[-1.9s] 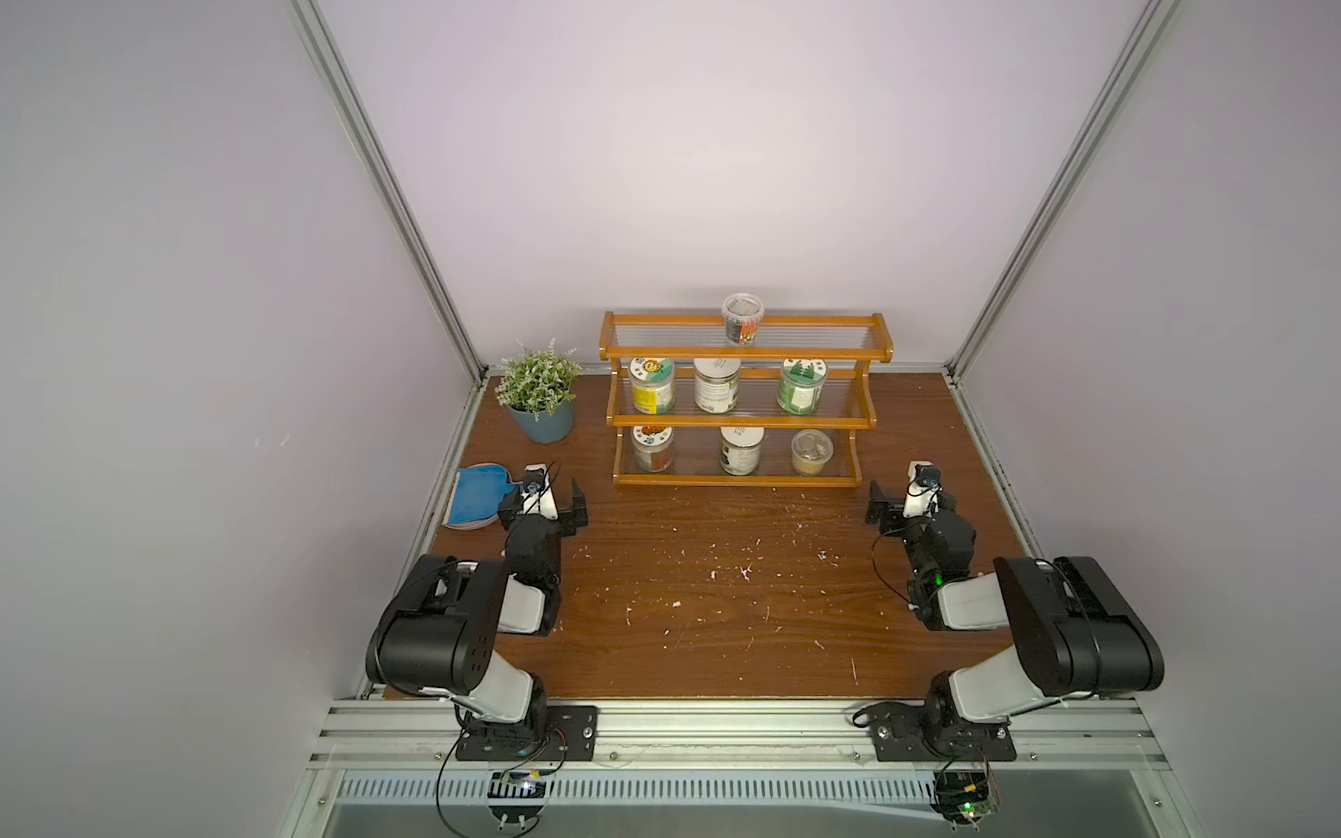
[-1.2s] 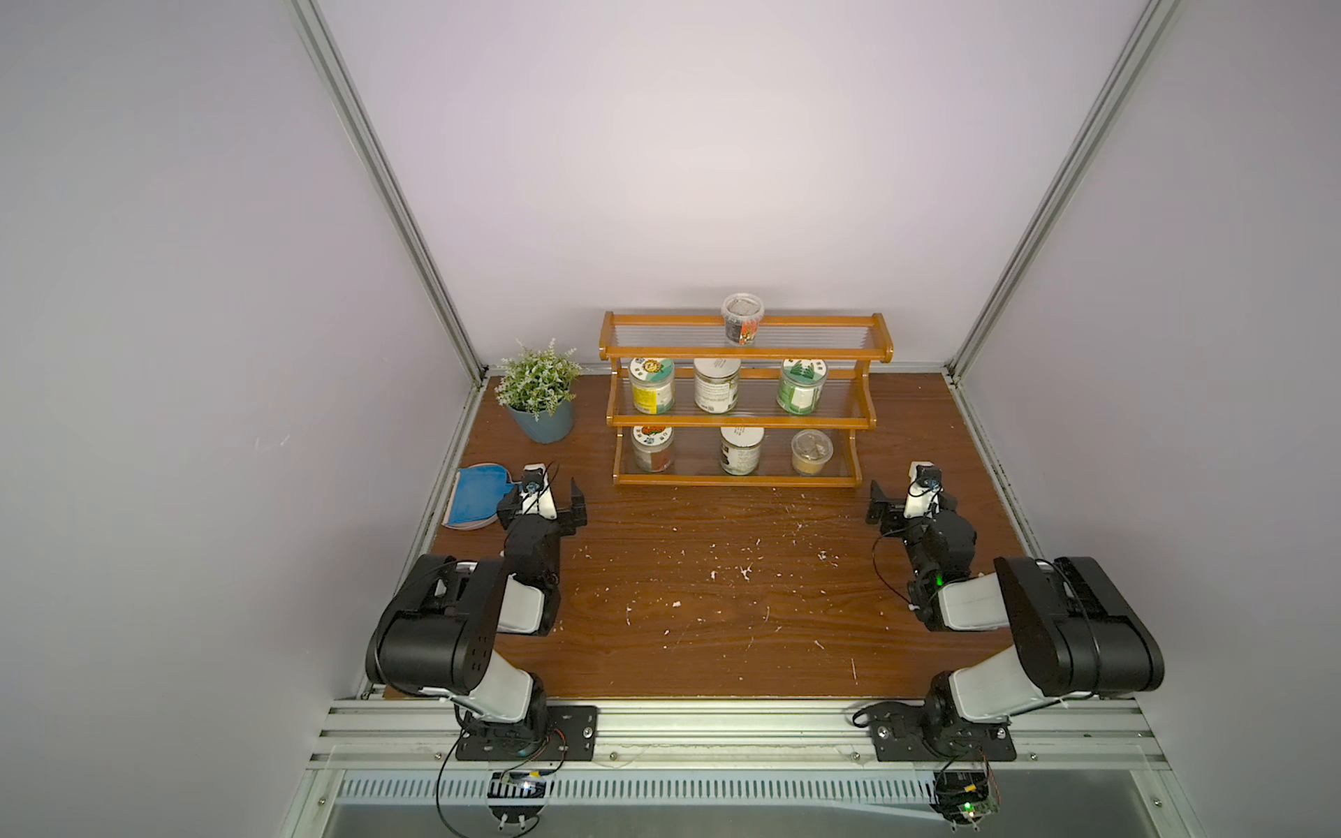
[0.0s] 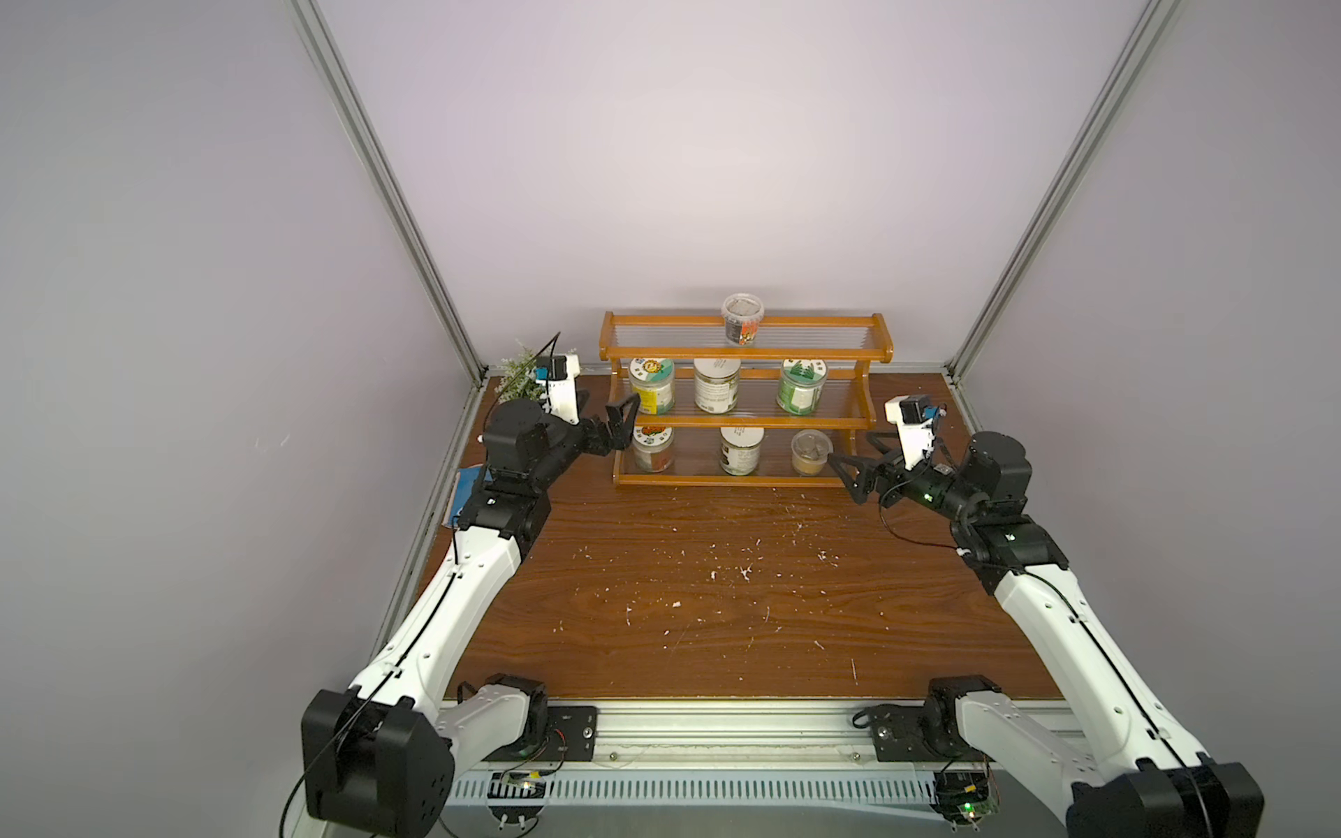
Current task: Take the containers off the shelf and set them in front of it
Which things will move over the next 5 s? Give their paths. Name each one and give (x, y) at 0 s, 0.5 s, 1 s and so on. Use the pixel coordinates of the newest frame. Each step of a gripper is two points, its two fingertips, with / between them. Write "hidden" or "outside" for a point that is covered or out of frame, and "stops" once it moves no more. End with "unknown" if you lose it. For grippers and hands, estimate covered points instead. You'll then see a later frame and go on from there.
small clear plastic tub: (742, 318) (742, 318) (742, 318) (742, 318) (742, 318) (742, 317) (739, 314) (732, 308) (707, 347) (680, 458) (671, 510)
robot's left gripper: (595, 392)/(640, 397) (667, 327)/(708, 349) (717, 298)/(755, 322) (723, 308)/(761, 328) (729, 306)/(765, 324) (734, 307)/(764, 322) (735, 305)/(763, 319) (732, 290)/(761, 306) (699, 325)/(730, 344) (670, 450)/(700, 471) (664, 508)/(694, 523)

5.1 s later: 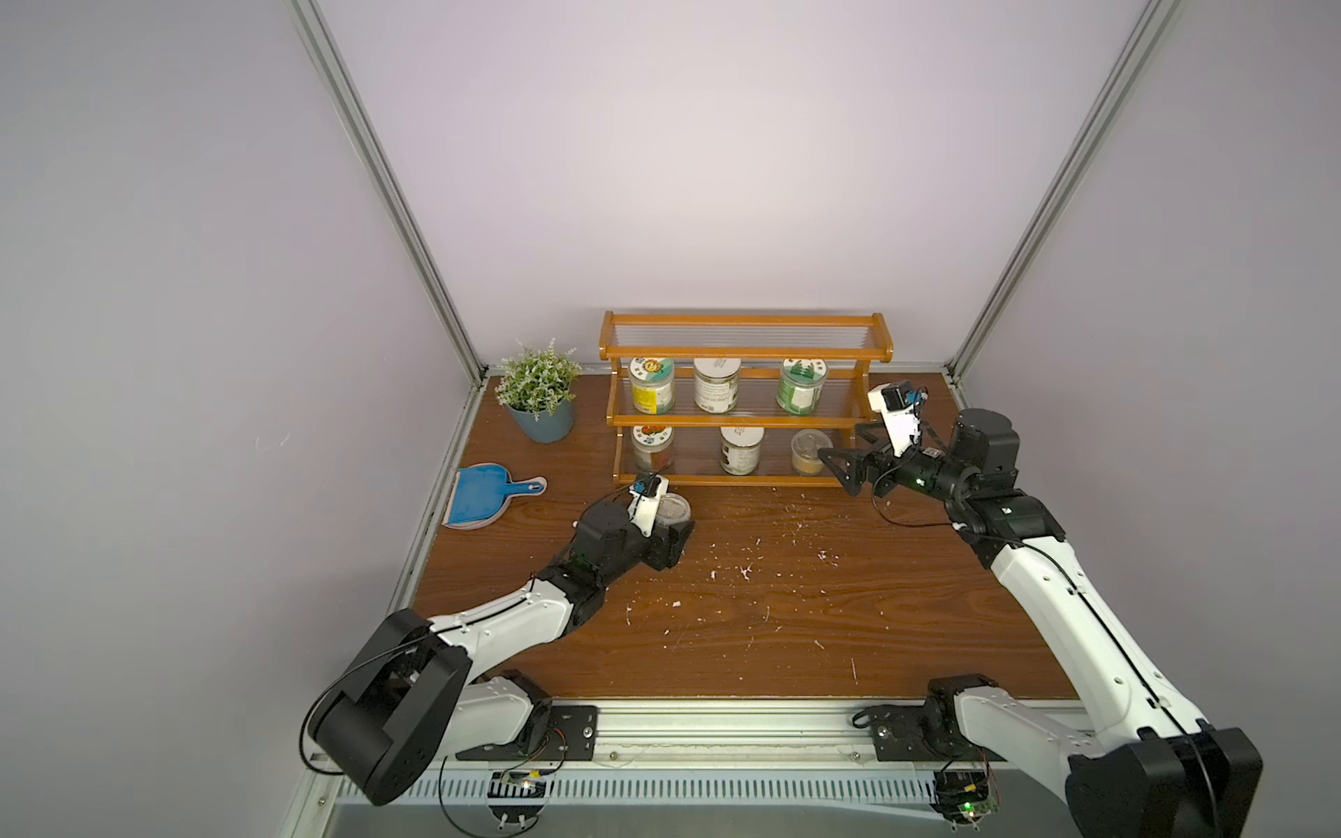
yellow-labelled jar: (652, 385) (652, 385) (652, 385) (652, 385) (652, 385) (652, 385) (652, 385) (652, 385) (652, 385) (653, 410) (712, 481)
robot's left gripper: (664, 509)/(694, 524) (664, 517)/(694, 531) (663, 519)/(696, 535) (654, 510)/(695, 528) (641, 450)/(687, 463) (630, 395)/(677, 404) (630, 378)/(675, 385) (632, 368)/(674, 374) (633, 371)/(672, 376) (636, 394)/(676, 403) (696, 464)/(735, 485)
robot's right gripper: (819, 451)/(853, 428) (806, 464)/(834, 437) (805, 467)/(833, 441) (804, 471)/(831, 444) (795, 486)/(820, 458) stops

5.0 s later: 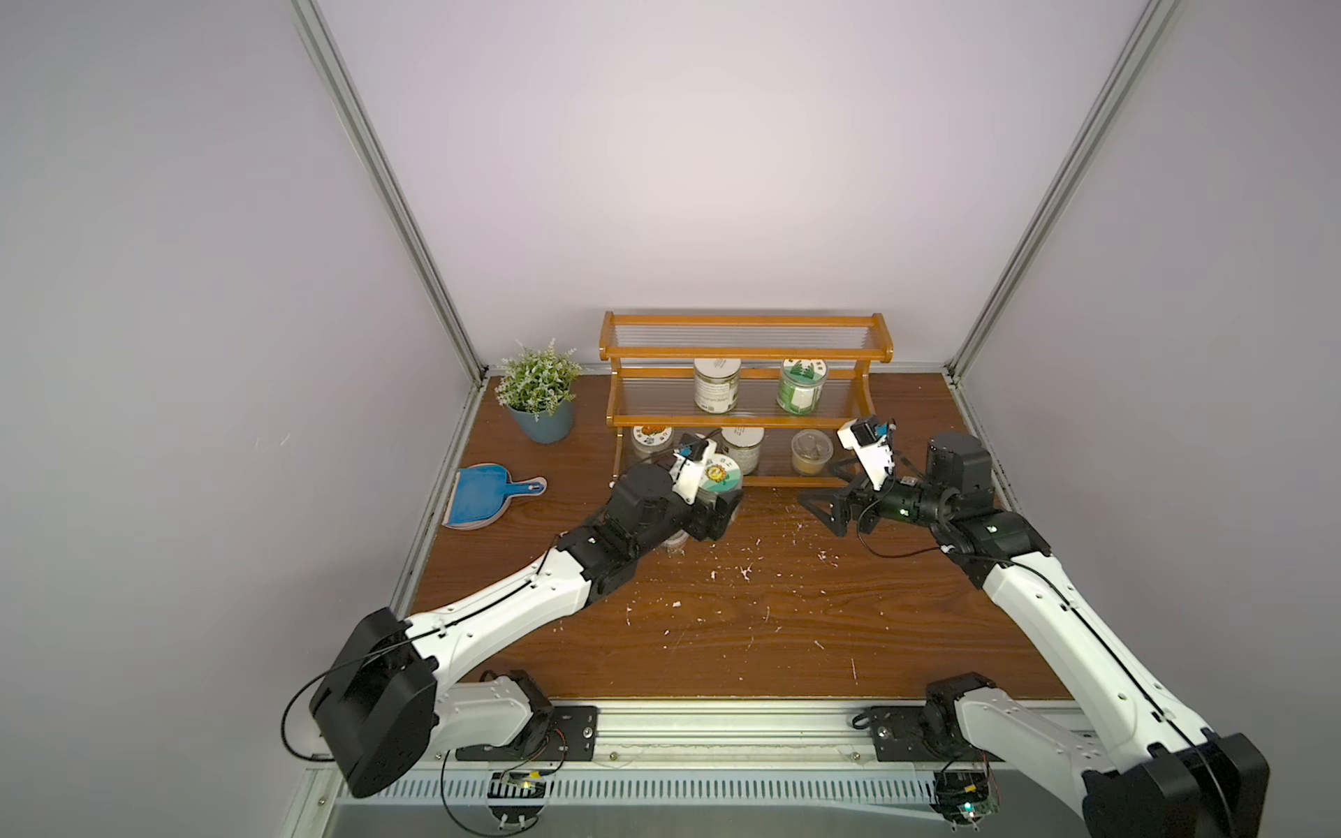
yellow-labelled jar: (717, 486) (739, 514) (744, 523) stops
robot's left gripper: (702, 469)/(740, 491) (729, 497)/(761, 520) (732, 505)/(763, 530) (731, 503)/(766, 532) (724, 467)/(764, 498) (678, 404)/(724, 423) (689, 373)/(734, 389) (693, 364)/(736, 378) (701, 354)/(743, 369) (707, 353)/(744, 366) (697, 363)/(735, 377)

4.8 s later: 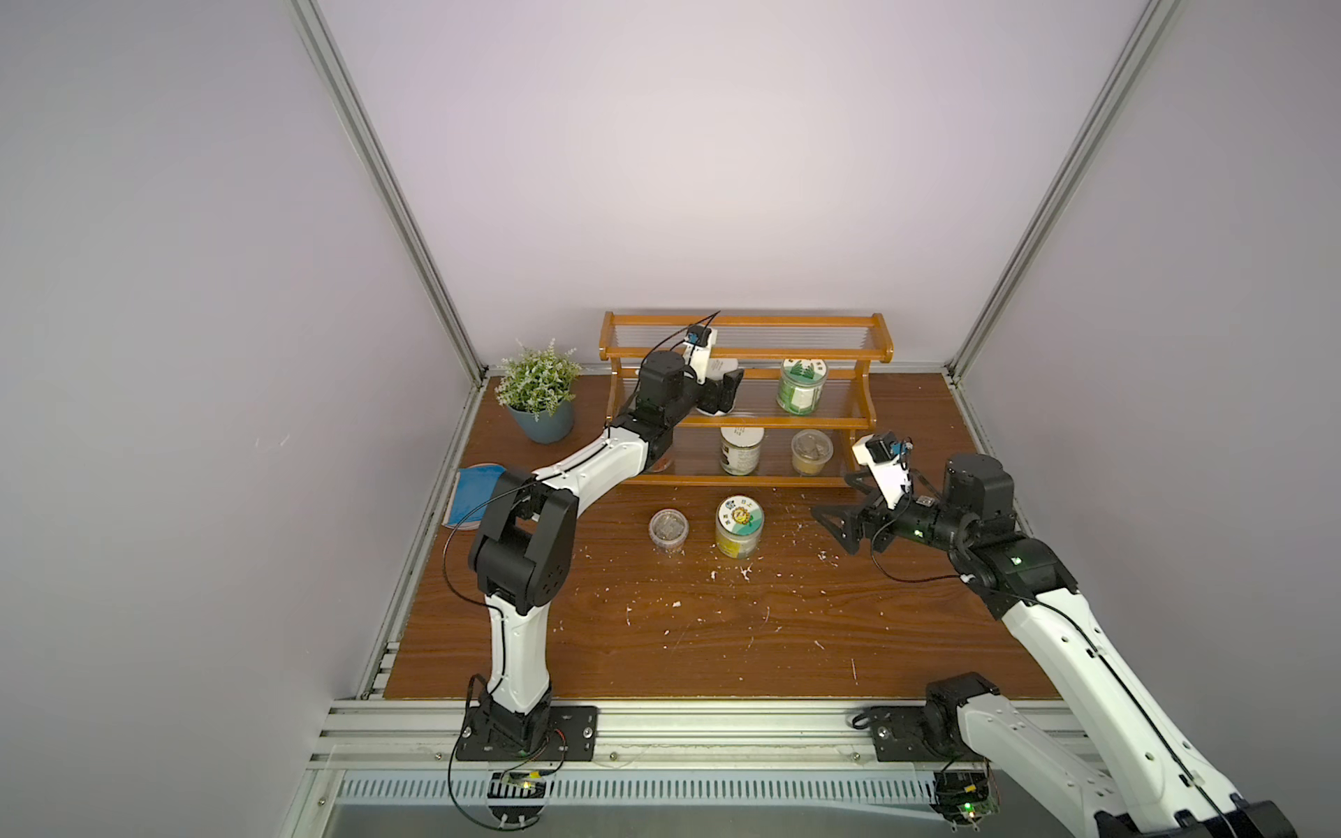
white-lidded jar: (714, 383) (704, 394) (717, 421) (771, 467) (810, 509) (818, 528) stops
robot's left gripper: (703, 359)/(740, 372) (694, 370)/(732, 384) (707, 399)/(747, 419) (772, 450)/(803, 479) (811, 484)/(838, 515) (815, 502)/(845, 533) (812, 506)/(844, 535) (816, 505)/(851, 537) (818, 495)/(852, 526) (814, 492)/(848, 524) (807, 491)/(844, 527)
robot's right gripper: (812, 508)/(843, 478) (811, 508)/(842, 478) (811, 508)/(841, 478) (821, 523)/(851, 489) (828, 535)/(857, 497) stops

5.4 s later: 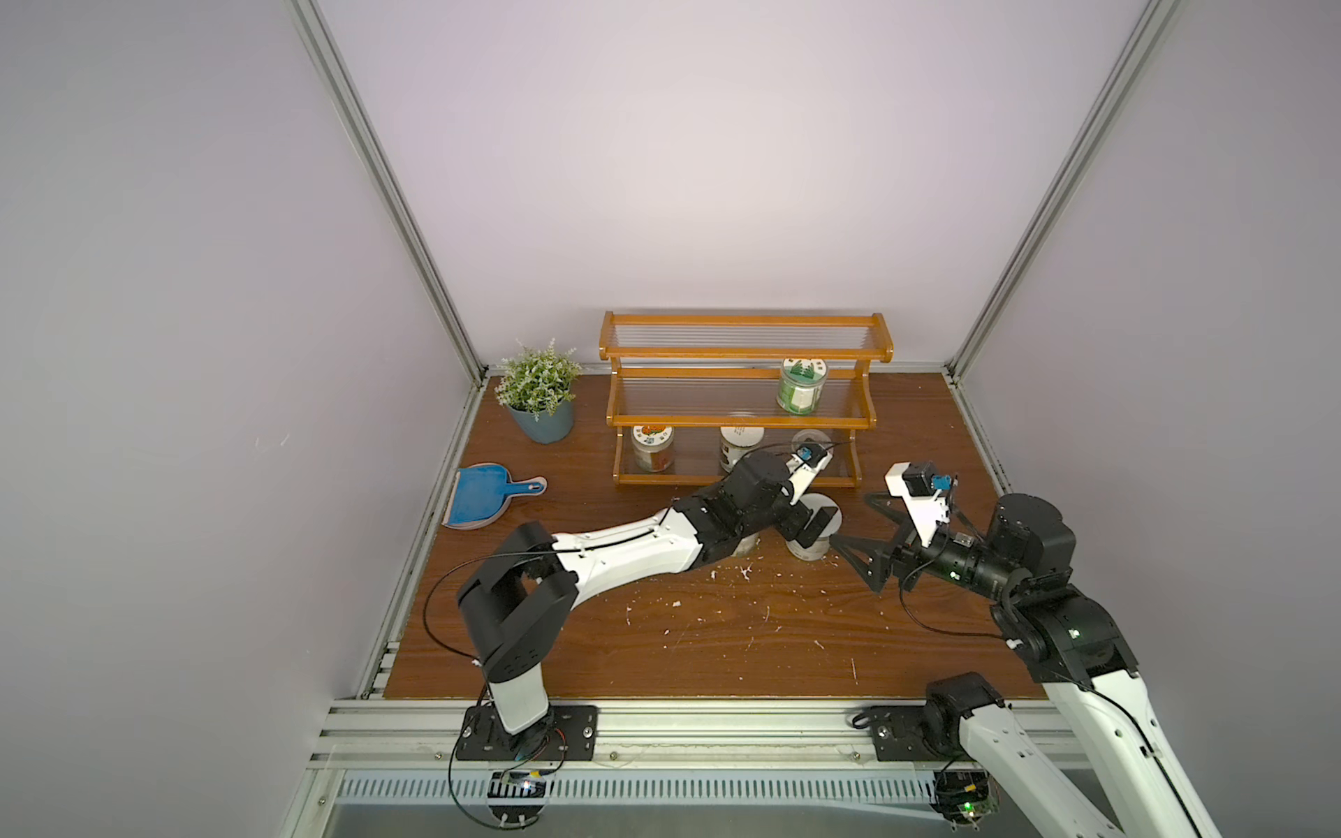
green-labelled jar: (800, 385) (800, 385) (800, 385) (800, 385) (800, 385) (800, 385) (798, 383) (796, 388) (774, 436) (732, 531) (689, 587)
robot's left gripper: (792, 469)/(832, 506) (683, 432)/(730, 455) (645, 444)/(692, 463) (650, 452)/(695, 471) (650, 455)/(695, 474) (650, 458)/(694, 477) (650, 458)/(695, 478) (650, 458)/(695, 478) (649, 458)/(694, 477) (636, 464)/(683, 482) (625, 465)/(673, 481)
robot's right gripper: (830, 535)/(860, 497) (816, 470)/(854, 449) (800, 414)/(843, 402) (786, 388)/(827, 378) (783, 378)/(824, 370) (779, 370)/(819, 361) (778, 370)/(815, 360) (778, 376)/(815, 363) (755, 427)/(789, 404) (713, 566)/(734, 524) (670, 599)/(689, 556)

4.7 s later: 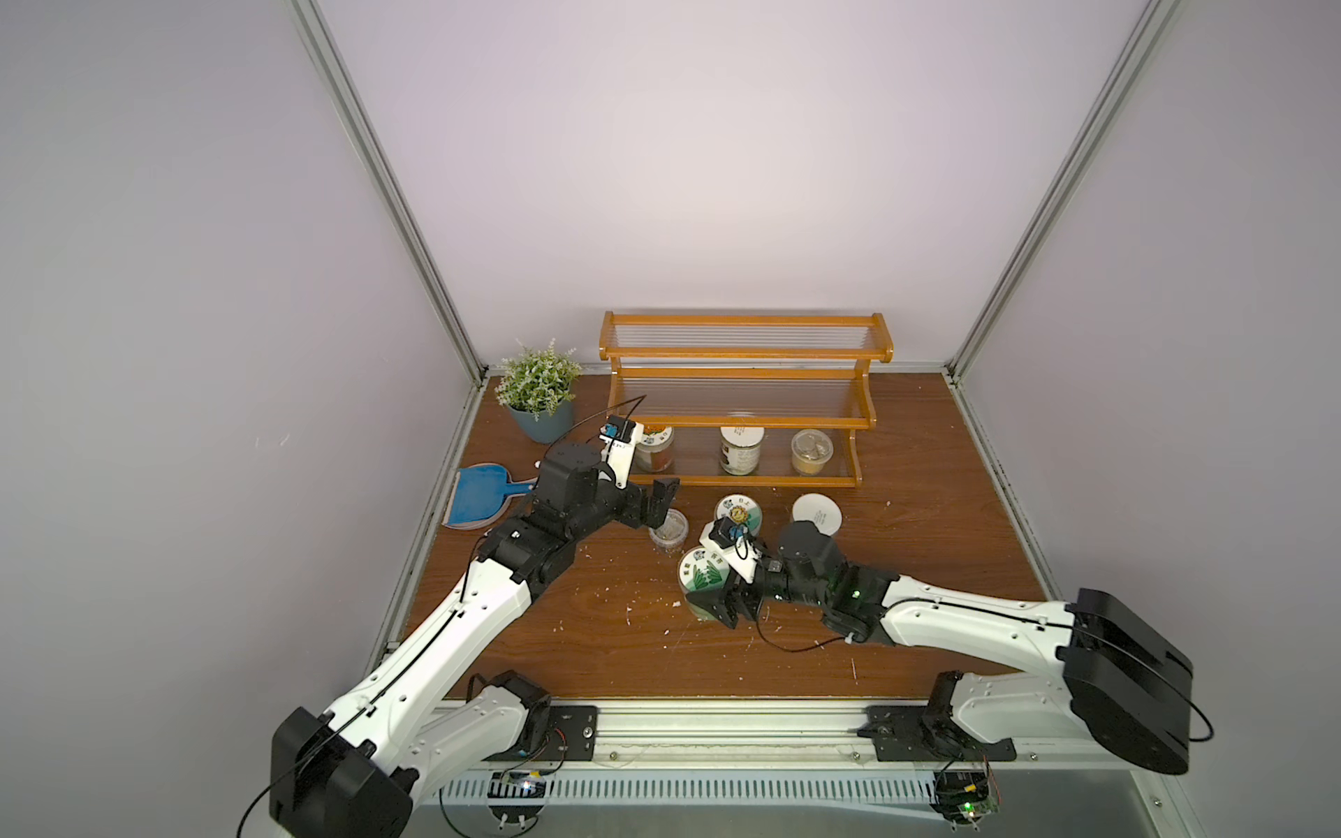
green-labelled jar: (706, 582) (681, 590) (674, 593) stops
robot's left gripper: (630, 464)/(677, 481) (621, 466)/(669, 481) (620, 466)/(668, 481) (620, 467)/(668, 481) (624, 470)/(671, 483) (621, 480)/(668, 486) (629, 462)/(674, 464) (630, 449)/(675, 449) (634, 436)/(677, 435) (637, 437)/(675, 439) (633, 446)/(671, 448)
robot's right gripper: (688, 595)/(708, 551) (663, 606)/(681, 563) (654, 610)/(672, 564) (653, 619)/(669, 569) (675, 597)/(694, 545) (738, 554)/(762, 508) (764, 540)/(792, 498) (775, 533)/(805, 495) stops

